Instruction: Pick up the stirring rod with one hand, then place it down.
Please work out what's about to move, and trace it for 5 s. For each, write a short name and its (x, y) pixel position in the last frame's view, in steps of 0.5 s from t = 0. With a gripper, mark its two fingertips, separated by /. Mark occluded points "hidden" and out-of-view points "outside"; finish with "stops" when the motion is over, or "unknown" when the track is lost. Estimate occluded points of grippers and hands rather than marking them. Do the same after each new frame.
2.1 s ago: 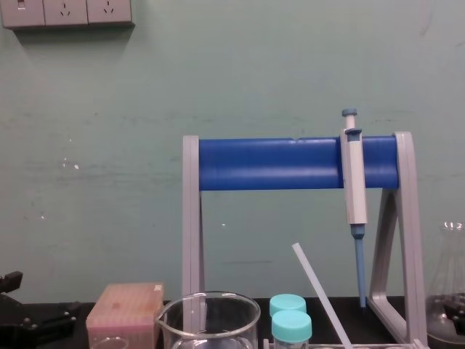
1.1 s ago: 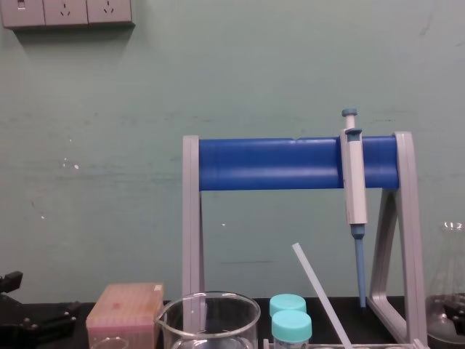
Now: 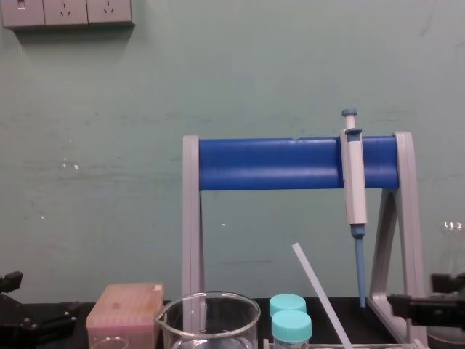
white stirring rod: (344, 338) (344, 338) (344, 338) (344, 338) (344, 338) (344, 338) (344, 333) (350, 309) (368, 262) (383, 202) (399, 142)
right black gripper: (389, 305)/(432, 283) (343, 302)/(382, 279) (296, 299)/(332, 275) (274, 298)/(309, 274) (276, 296)/(304, 276) (284, 291)/(299, 279) (294, 281)/(298, 277) (305, 249)/(310, 245) (333, 197)/(337, 193) (353, 135)/(357, 131) (372, 73)/(377, 69)

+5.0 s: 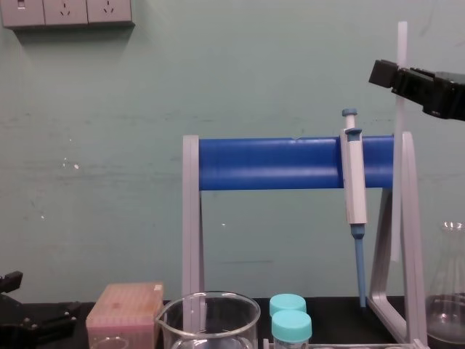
white stirring rod: (399, 142) (399, 148) (400, 154) (400, 158) (398, 161) (398, 163) (399, 164) (397, 167) (391, 190) (373, 238) (357, 282)
right black gripper: (372, 73)/(377, 69) (372, 79)/(377, 76) (372, 85)/(378, 82) (371, 89)/(376, 85) (369, 92)/(374, 88) (369, 94)/(374, 90) (370, 95)/(375, 91) (368, 97)/(373, 93) (358, 122)/(363, 118) (339, 170)/(344, 165) (321, 215)/(327, 210)

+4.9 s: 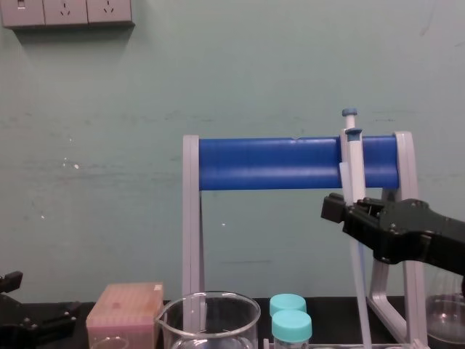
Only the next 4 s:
white stirring rod: (358, 276) (350, 308) (351, 329) (352, 330) (348, 335) stops
right black gripper: (323, 208)/(329, 203) (314, 242)/(320, 237) (312, 265)/(318, 260) (312, 267)/(318, 261) (302, 270)/(322, 256) (328, 273)/(360, 252) (408, 272)/(445, 251) outside outside

